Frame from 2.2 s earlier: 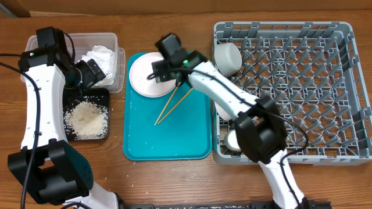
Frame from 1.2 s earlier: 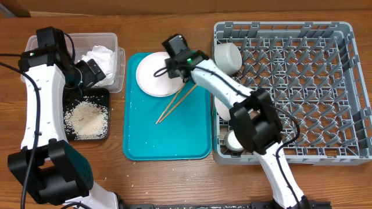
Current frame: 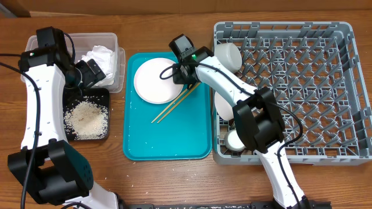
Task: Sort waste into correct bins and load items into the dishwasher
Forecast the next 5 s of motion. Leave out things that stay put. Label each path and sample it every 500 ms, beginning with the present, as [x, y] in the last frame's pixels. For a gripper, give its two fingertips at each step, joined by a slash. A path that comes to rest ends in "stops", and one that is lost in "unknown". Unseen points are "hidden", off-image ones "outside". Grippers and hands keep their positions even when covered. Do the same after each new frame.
pink plate: [159, 81] hidden hidden [279, 39] [268, 41] [263, 44] stops
wooden chopstick: [181, 101] [181, 101] [181, 101] [181, 101] [181, 101] [181, 101] [181, 101] [180, 101] [178, 99] [180, 101] [189, 110]
robot's right gripper: [184, 78]/[184, 78] [250, 21]/[250, 21] [307, 31]/[307, 31] [295, 41]/[295, 41] [269, 43]/[285, 42] [235, 33]/[268, 33] [171, 79]/[192, 82] [169, 89]/[186, 94] [167, 84]/[183, 88] [169, 85]/[184, 90] [178, 93]/[181, 94]

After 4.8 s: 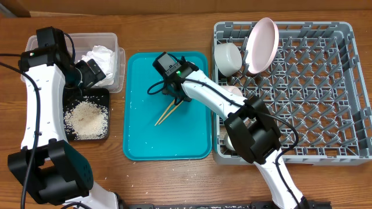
wooden chopstick: [175, 100] [175, 100] [183, 84] [254, 69] [272, 87] [270, 90] stops
wooden chopstick: [181, 102] [197, 118] [199, 120] [199, 120] [199, 120] [199, 120] [199, 120] [199, 120] [199, 120] [198, 119] [193, 112]
robot's right gripper: [172, 90]/[185, 94] [178, 94]/[178, 94] [177, 80]/[177, 80] [275, 44]/[275, 45] [286, 83]/[286, 84] [262, 62]/[281, 80] [170, 81]/[200, 80] [181, 101]/[205, 97] [184, 109]/[204, 102] [184, 115]/[201, 108] [189, 115]/[194, 113]

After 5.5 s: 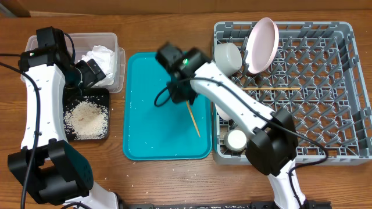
wooden chopstick: [188, 105] [239, 68] [264, 83] [274, 95] stops
robot's right gripper: [186, 96]/[186, 96] [258, 48]/[258, 48] [283, 75]/[283, 76] [284, 78]/[290, 92] [280, 64]/[296, 83] [241, 72]/[277, 83] [236, 43]/[273, 53] [242, 29]/[278, 33] [271, 66]/[302, 72] [274, 110]/[300, 112] [273, 116]/[299, 117]

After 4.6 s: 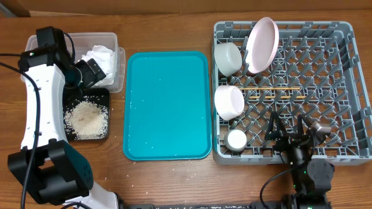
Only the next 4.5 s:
robot's left gripper: [78, 97]/[102, 78] [78, 97]/[102, 78] [78, 97]/[102, 78] [80, 73]/[110, 66] [105, 116]/[134, 119] [105, 121]/[136, 125] stops

